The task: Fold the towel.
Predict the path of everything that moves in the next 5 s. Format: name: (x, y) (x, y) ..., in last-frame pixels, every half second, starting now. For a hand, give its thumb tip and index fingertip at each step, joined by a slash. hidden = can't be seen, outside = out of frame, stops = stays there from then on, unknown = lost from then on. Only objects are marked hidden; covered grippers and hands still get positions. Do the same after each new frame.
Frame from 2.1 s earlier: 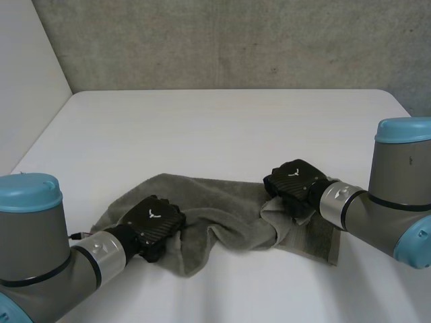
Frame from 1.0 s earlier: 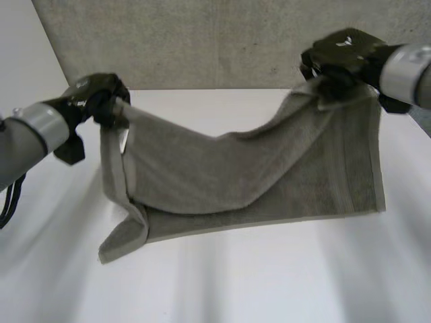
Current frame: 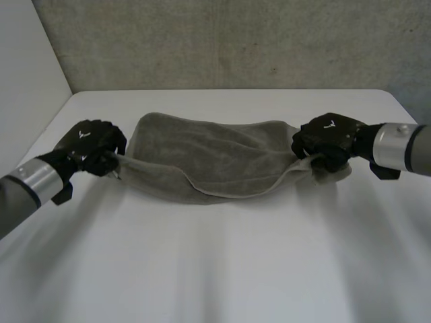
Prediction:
gray towel: (219, 159) (216, 173) (215, 176) (215, 176) (215, 174) (215, 173) (215, 171) (214, 180) (203, 197) (200, 199) (200, 199)
left hand: (114, 165)/(121, 153) (116, 224)/(139, 191) (119, 236)/(139, 199) (110, 224)/(121, 199) (103, 222)/(114, 199) (98, 221)/(109, 200) (92, 220)/(104, 201) (47, 116)/(53, 98) (60, 146)/(67, 131) (69, 170)/(74, 157) (72, 172)/(77, 159)
right hand: (315, 164)/(300, 156) (319, 208)/(283, 166) (332, 218)/(307, 160) (307, 227)/(289, 190) (313, 221)/(299, 193) (326, 212)/(315, 188) (339, 202)/(331, 184) (379, 114)/(362, 95) (338, 194)/(318, 162) (306, 264)/(285, 235) (303, 268)/(285, 244)

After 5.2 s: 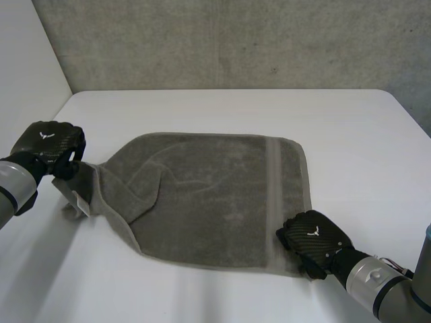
gray towel: (200, 199) (196, 186) (203, 182) (216, 163) (218, 97) (225, 147) (226, 154) (217, 99) (218, 124) (221, 158) (222, 162)
left hand: (73, 173)/(77, 160) (68, 163)/(74, 149) (67, 150)/(77, 136) (71, 112)/(84, 100) (81, 24)/(88, 14) (89, 95)/(100, 87) (88, 108)/(100, 101) (73, 32)/(84, 29) (76, 81)/(83, 76) (83, 121)/(88, 113) (90, 118)/(97, 101)
right hand: (302, 269)/(286, 247) (328, 208)/(316, 187) (352, 164)/(342, 148) (369, 112)/(360, 102) (368, 17)/(358, 14) (365, 93)/(356, 85) (365, 111)/(356, 102) (369, 45)/(359, 36) (374, 83)/(364, 74) (368, 125)/(359, 116) (362, 121)/(351, 104)

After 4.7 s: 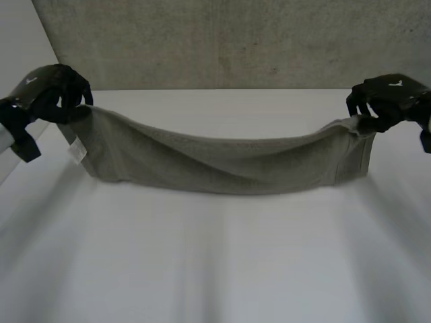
gray towel: (221, 160) (223, 163) (225, 166) (228, 168) (228, 168) (228, 168) (228, 168) (228, 168) (280, 174) (256, 178) (245, 179)
left hand: (84, 113)/(90, 104) (94, 121)/(101, 100) (103, 128)/(113, 95) (112, 136)/(125, 90) (100, 184)/(122, 141) (107, 188)/(127, 147) (107, 190)/(128, 148) (108, 192)/(128, 149) (107, 191)/(126, 148) (108, 191)/(127, 146) (114, 190)/(134, 144)
right hand: (362, 124)/(353, 115) (361, 120)/(350, 96) (361, 116)/(347, 76) (361, 112)/(345, 57) (358, 180)/(336, 136) (351, 184)/(337, 166) (352, 190)/(340, 170) (353, 195)/(343, 174) (418, 170)/(415, 145) (269, 158)/(255, 136) (260, 169)/(232, 139)

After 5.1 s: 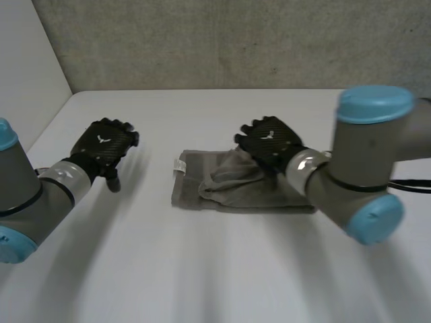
gray towel: (244, 179) (244, 179) (244, 179) (244, 179) (242, 176) (242, 176) (246, 178) (241, 180) (227, 180) stops
left hand: (115, 190)/(135, 144) (229, 180)/(246, 130) (226, 192)/(246, 153) (206, 191)/(218, 148) (187, 192)/(193, 151) (182, 194)/(189, 151) (179, 193)/(185, 148) (169, 173)/(173, 124) (172, 141)/(173, 89) (201, 157)/(207, 106) (221, 200)/(233, 155)
right hand: (268, 172)/(237, 140) (300, 214)/(269, 162) (301, 217)/(270, 166) (300, 217)/(270, 170) (298, 219)/(269, 175) (303, 214)/(281, 181) (318, 206)/(302, 181) (281, 191)/(262, 170) (230, 175)/(207, 141) (268, 174)/(245, 118) (266, 190)/(248, 142)

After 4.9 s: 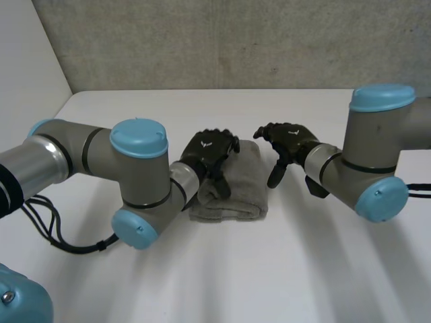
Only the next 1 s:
left hand: (226, 196)/(237, 151) (202, 216)/(215, 172) (189, 149)/(199, 94)
right hand: (271, 186)/(255, 137) (245, 207)/(222, 163) (283, 125)/(271, 65)

